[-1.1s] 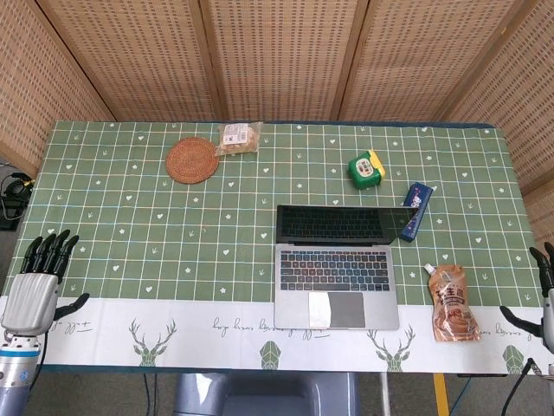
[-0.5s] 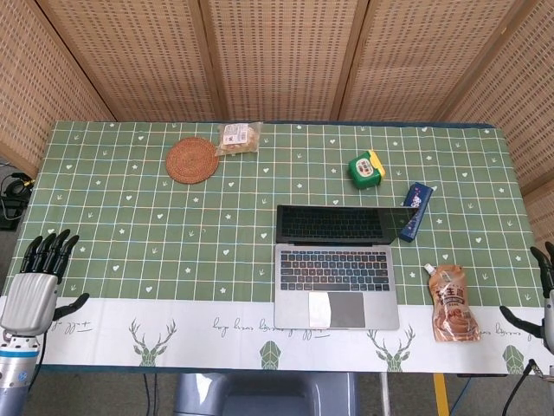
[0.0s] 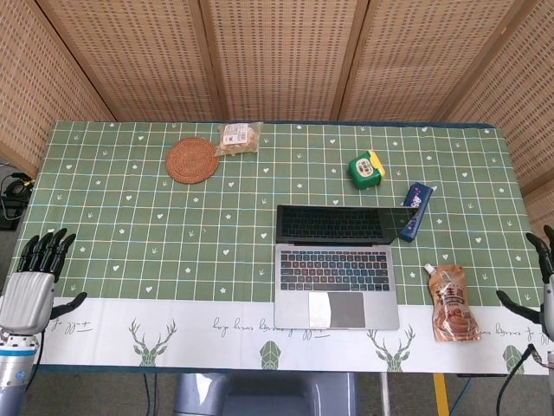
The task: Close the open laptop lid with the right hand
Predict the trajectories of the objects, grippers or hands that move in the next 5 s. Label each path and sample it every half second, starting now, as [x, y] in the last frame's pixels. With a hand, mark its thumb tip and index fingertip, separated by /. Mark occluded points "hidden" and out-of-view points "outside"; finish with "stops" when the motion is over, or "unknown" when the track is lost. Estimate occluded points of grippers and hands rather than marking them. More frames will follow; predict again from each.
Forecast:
silver laptop: [338, 266] [338, 266] [338, 266] [338, 266] [338, 266] [338, 268] [338, 272] [338, 277] [338, 283] stops
right robot hand: [498, 292]/[527, 234] [465, 226]/[456, 187] [396, 198]/[381, 167] [356, 197]/[340, 178] [355, 201]/[342, 187] [354, 205]/[352, 201] [351, 211]/[352, 211] [348, 220]/[350, 219] [348, 231]/[349, 229] [347, 244]/[348, 242] [348, 260]/[350, 258]

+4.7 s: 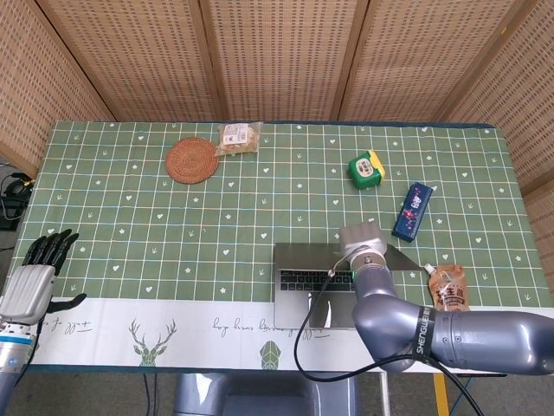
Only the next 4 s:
right robot hand: [346, 251]/[348, 250] [349, 265]/[351, 263] [354, 275]/[356, 272] [359, 286]/[360, 280] [361, 293]/[362, 285] [362, 295]/[363, 287] [364, 298]/[364, 288] [365, 301]/[365, 290] [368, 295]/[365, 283]

